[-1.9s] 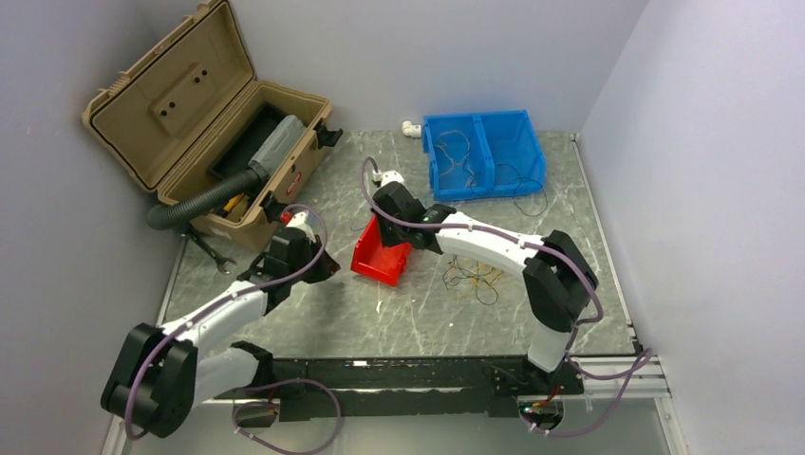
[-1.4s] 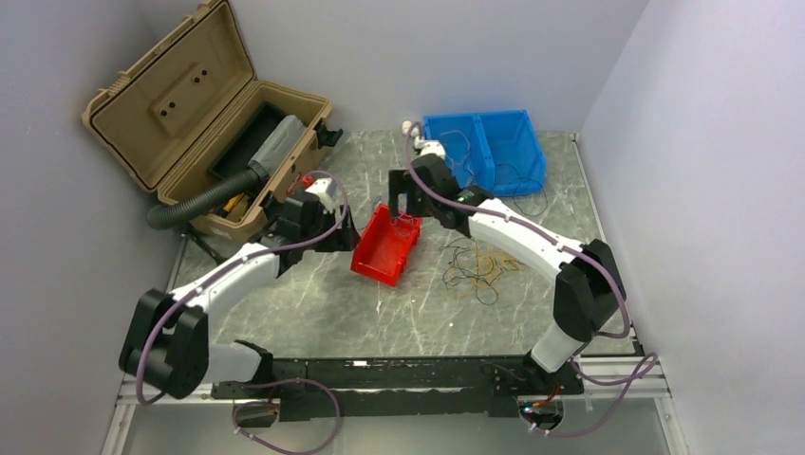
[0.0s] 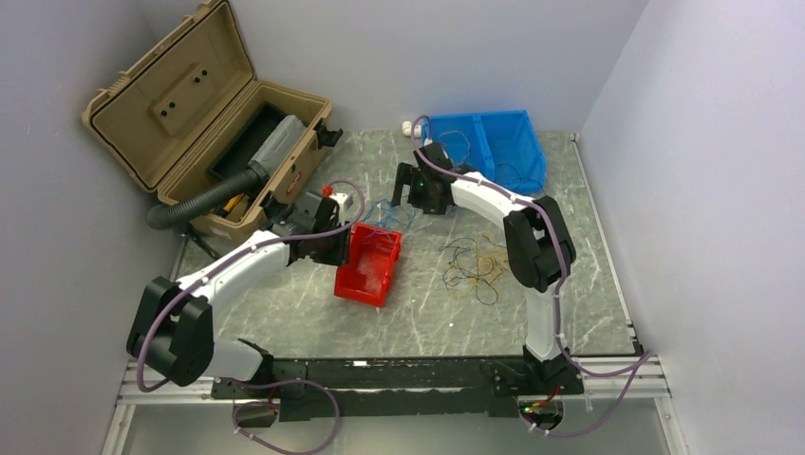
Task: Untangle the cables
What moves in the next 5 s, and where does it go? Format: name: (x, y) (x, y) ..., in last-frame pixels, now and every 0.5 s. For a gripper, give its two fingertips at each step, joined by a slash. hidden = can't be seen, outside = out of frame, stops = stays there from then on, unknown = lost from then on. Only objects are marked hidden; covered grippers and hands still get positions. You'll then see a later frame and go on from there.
thin blue cable: (386, 219) (380, 223) (380, 224) (374, 203) (368, 217) (372, 256) (370, 266) (370, 268) (371, 266) (372, 262) (374, 258)
robot's left gripper: (338, 260)/(349, 262) (317, 259)/(347, 264) (301, 254)/(334, 256) (297, 254)/(330, 255) (296, 254)/(329, 255) (292, 255)/(325, 255) (296, 259)/(327, 259) (298, 260)/(329, 260) (298, 260)/(330, 261) (305, 256)/(335, 256) (327, 256)/(350, 256)
robot's right gripper: (391, 205)/(422, 212) (377, 217)/(409, 222) (386, 228)/(388, 228) (379, 194)/(379, 194) (372, 199)/(373, 199) (384, 241)/(385, 240) (375, 249)/(376, 248) (375, 251)/(376, 251) (371, 247)/(379, 245) (364, 230)/(386, 225) (391, 218)/(421, 216)

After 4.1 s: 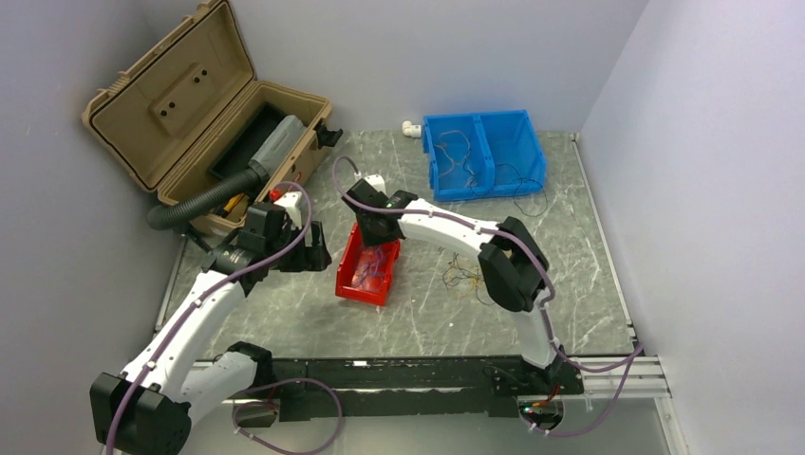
robot's left gripper: (298, 259)/(330, 260) (309, 255)/(339, 255) (328, 257)/(351, 257) stops
robot's right gripper: (369, 243)/(379, 240) (367, 227)/(391, 222) (394, 219)/(424, 218) (379, 209)/(408, 212) (376, 220)/(382, 221) (373, 211)/(374, 212) (372, 237)/(375, 237) (365, 222)/(393, 220) (367, 213)/(388, 212) (371, 231)/(377, 231) (373, 217)/(374, 217)

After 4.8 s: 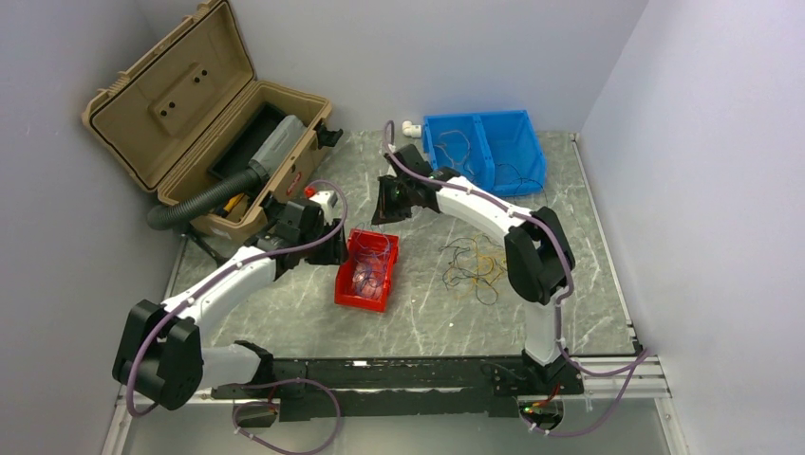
small red plastic bin: (366, 270) (366, 269) (367, 268) (367, 267) (367, 266) (367, 265) (367, 265) (365, 259) (361, 251) (358, 244) (358, 244)
thin blue cable: (371, 263) (371, 262) (371, 262) (371, 262) (371, 262) (371, 261) (371, 261) (367, 258) (364, 249) (362, 240) (362, 240)
robot's left gripper: (332, 255)/(349, 256) (330, 255)/(348, 256) (330, 253)/(347, 254) (331, 254)/(349, 255) (333, 256)/(350, 257) (320, 257)/(345, 258) (330, 313)/(356, 319) (351, 319)/(375, 319) (326, 257)/(352, 252) (320, 249)/(348, 247) (307, 245)/(338, 248)
robot's right gripper: (373, 222)/(374, 222) (375, 214)/(375, 214) (374, 233)/(375, 233) (368, 243)/(368, 243) (363, 231)/(374, 231) (375, 216)/(404, 215) (396, 297)/(425, 284) (379, 309)/(406, 298) (353, 233)/(381, 230) (434, 167)/(465, 173) (500, 149)/(521, 164)

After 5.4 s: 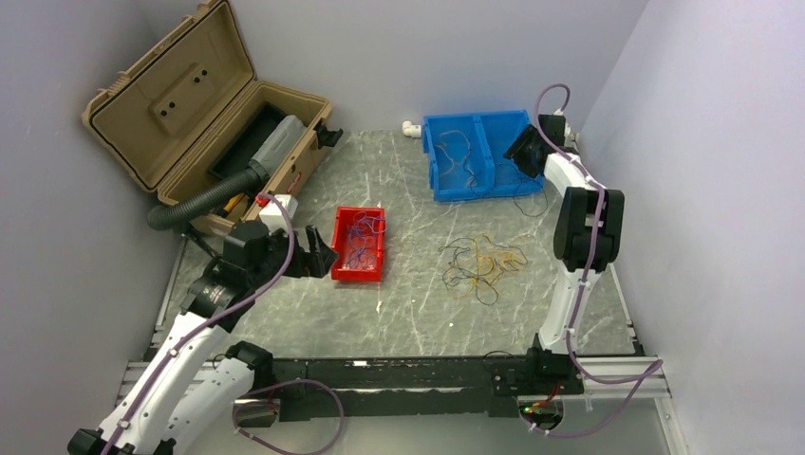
blue two-compartment bin: (484, 155) (483, 172) (482, 186) stops
thin black cable: (517, 191) (509, 215) (502, 235) (503, 236) (503, 235) (507, 226) (525, 192) (534, 158) (544, 123) (539, 141) (533, 162)
robot's left gripper: (305, 250)/(336, 254) (301, 251)/(333, 256) (300, 251)/(333, 256) (302, 251)/(335, 257) (302, 243)/(335, 251) (296, 242)/(331, 251) (283, 236)/(320, 245) stops
robot's right gripper: (504, 156)/(518, 168) (473, 201)/(491, 209) (489, 210)/(511, 221) (489, 207)/(517, 218) (495, 234)/(516, 244) (498, 207)/(499, 207) (525, 138)/(526, 138) (536, 118)/(536, 119) (562, 59)/(563, 59) (557, 38)/(557, 38) (549, 98)/(549, 98)

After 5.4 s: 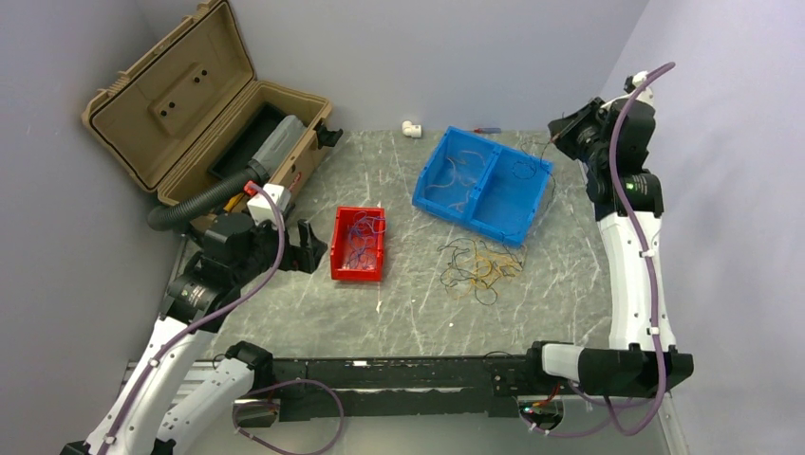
thin black cable: (533, 184) (525, 203) (516, 223) (513, 228) (514, 225) (514, 221) (514, 218) (514, 215) (514, 211) (511, 204) (508, 202)
robot's right gripper: (552, 124)/(552, 124) (533, 159)/(533, 159) (508, 193)/(510, 194) (509, 174)/(537, 192) (525, 212)/(549, 234) (520, 231)/(541, 253) (519, 233)/(536, 250) (522, 233)/(531, 243) (535, 221)/(535, 221) (541, 155)/(542, 155) (518, 153)/(518, 153)

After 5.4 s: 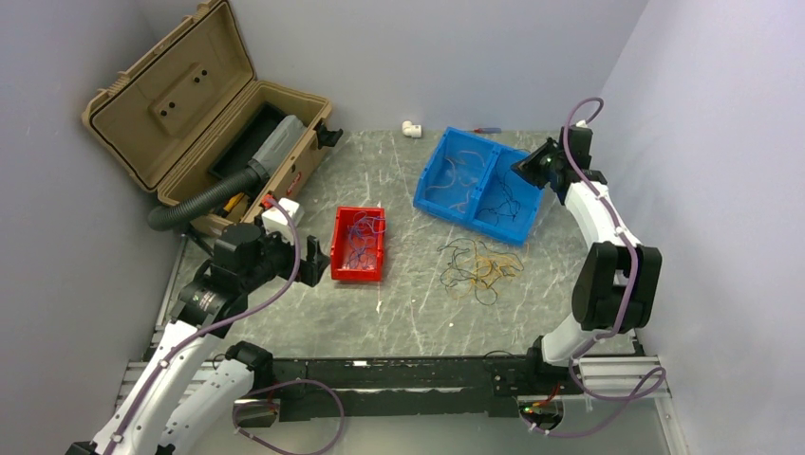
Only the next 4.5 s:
robot's left gripper: (296, 243)/(329, 258) (296, 244)/(330, 258) (296, 244)/(330, 258) (295, 243)/(329, 258) (301, 244)/(333, 261) (355, 268)/(380, 290) (397, 261)/(423, 278) (423, 265)/(449, 279) (433, 261)/(460, 273) (431, 247)/(456, 266)
robot's right gripper: (513, 167)/(513, 167) (506, 192)/(507, 192) (495, 209)/(495, 209) (496, 190)/(512, 205) (488, 183)/(519, 198) (481, 257)/(506, 266) (471, 262)/(488, 267) (485, 244)/(486, 244) (492, 239)/(492, 239) (484, 256)/(485, 256)

